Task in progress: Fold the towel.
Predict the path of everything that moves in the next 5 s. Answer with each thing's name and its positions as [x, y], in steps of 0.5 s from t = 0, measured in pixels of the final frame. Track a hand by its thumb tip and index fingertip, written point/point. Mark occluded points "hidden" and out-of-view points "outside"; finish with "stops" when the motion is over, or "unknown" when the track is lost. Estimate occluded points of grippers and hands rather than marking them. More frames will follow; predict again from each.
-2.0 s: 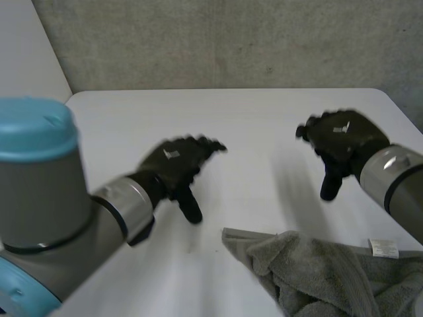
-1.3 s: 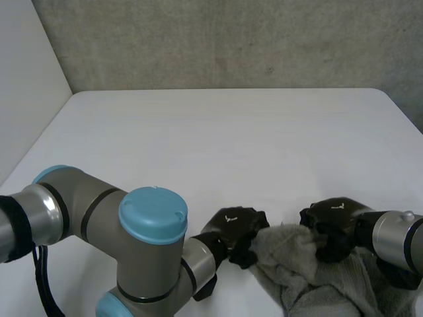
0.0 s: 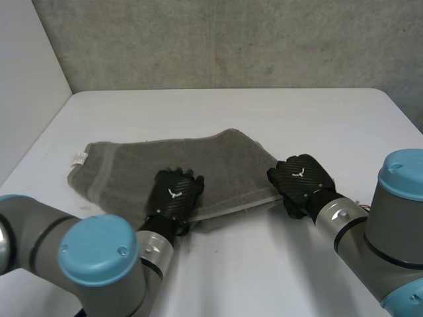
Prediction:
gray towel: [176, 177] [182, 182] [182, 182] [182, 169] [201, 86] [206, 97] [202, 170] [205, 162] [205, 112] [202, 149] [201, 171]
left hand: [186, 229]/[200, 187] [161, 254]/[175, 200] [198, 248]/[208, 207] [179, 203]/[186, 176] outside outside [135, 198]/[145, 174] [106, 132]/[124, 104] [130, 74]/[140, 46] [125, 144]/[139, 119] [117, 199]/[133, 171]
right hand: [291, 209]/[272, 180] [305, 209]/[292, 178] [306, 210]/[293, 180] [309, 205]/[295, 178] outside outside [303, 201]/[285, 172] [329, 127]/[308, 96] [316, 41]/[308, 13] [311, 133]/[297, 105] [310, 190]/[294, 162]

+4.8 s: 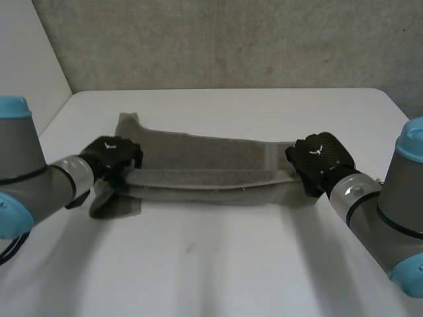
gray towel: [200, 170] [202, 172] [203, 173] [203, 173] [207, 162] [217, 174] [252, 141] [302, 103] [310, 105] [313, 129] [315, 141]
left hand: [123, 186]/[139, 162] [109, 219]/[123, 183] [99, 239]/[111, 197] [102, 219]/[110, 190] [89, 169]/[94, 154] [98, 172]/[108, 149] [86, 116]/[98, 91] [99, 113]/[111, 77] [180, 143]/[194, 85] [244, 155]/[261, 118] [245, 152]/[268, 114]
right hand: [308, 189]/[291, 160] [313, 191]/[299, 163] [316, 194]/[305, 166] [316, 198]/[305, 170] [324, 177]/[313, 150] [333, 161]/[318, 137] [351, 102]/[338, 79] [360, 48]/[347, 15] [359, 21]/[337, 4] [357, 50]/[335, 12] [359, 63]/[337, 18]

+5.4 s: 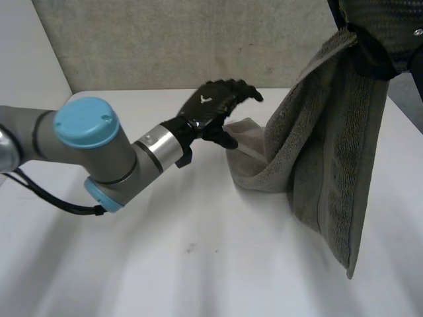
gray towel: [316, 147] [308, 165] [290, 152] [272, 139] [254, 125] [230, 170] [217, 57] [200, 167] [208, 175] [212, 180] [211, 181]
left hand: [235, 145]/[261, 100] [250, 165]/[271, 132] [214, 145]/[236, 109] [178, 125]/[200, 86] [141, 104]/[165, 63] [165, 232]/[179, 211] outside [160, 198]/[172, 168] [148, 180]/[171, 143] [146, 170]/[173, 134] [151, 173]/[172, 150]
right hand: [361, 67]/[340, 22] [352, 99]/[329, 53] [359, 103]/[336, 57] [366, 107]/[343, 61] [373, 111]/[351, 65] [327, 201]/[304, 172] outside [299, 190]/[281, 162] [318, 207]/[300, 177] [329, 219]/[310, 189] [328, 222]/[308, 192]

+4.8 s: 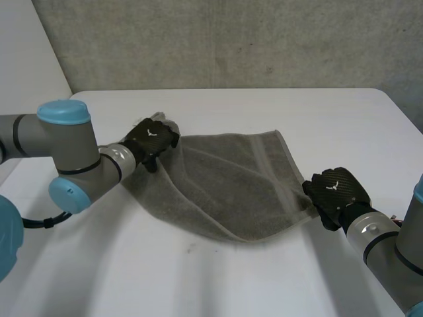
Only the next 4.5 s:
gray towel: [211, 181] [211, 180] [211, 181] [211, 181] [213, 147] [211, 199] [192, 17] [200, 147] [206, 172] [212, 185]
left hand: [153, 170]/[175, 144] [149, 178]/[168, 159] [144, 179]/[162, 160] [138, 180]/[156, 162] [81, 130]/[100, 103] [89, 152]/[106, 126] outside [109, 201]/[124, 175] [91, 216]/[106, 184] [80, 229]/[96, 199]
right hand: [327, 223]/[307, 192] [329, 222]/[309, 191] [328, 223]/[307, 192] [327, 225]/[306, 193] [368, 157]/[349, 125] [368, 143]/[344, 113] outside [321, 203]/[303, 174] [346, 205]/[331, 176] [358, 224]/[338, 195]

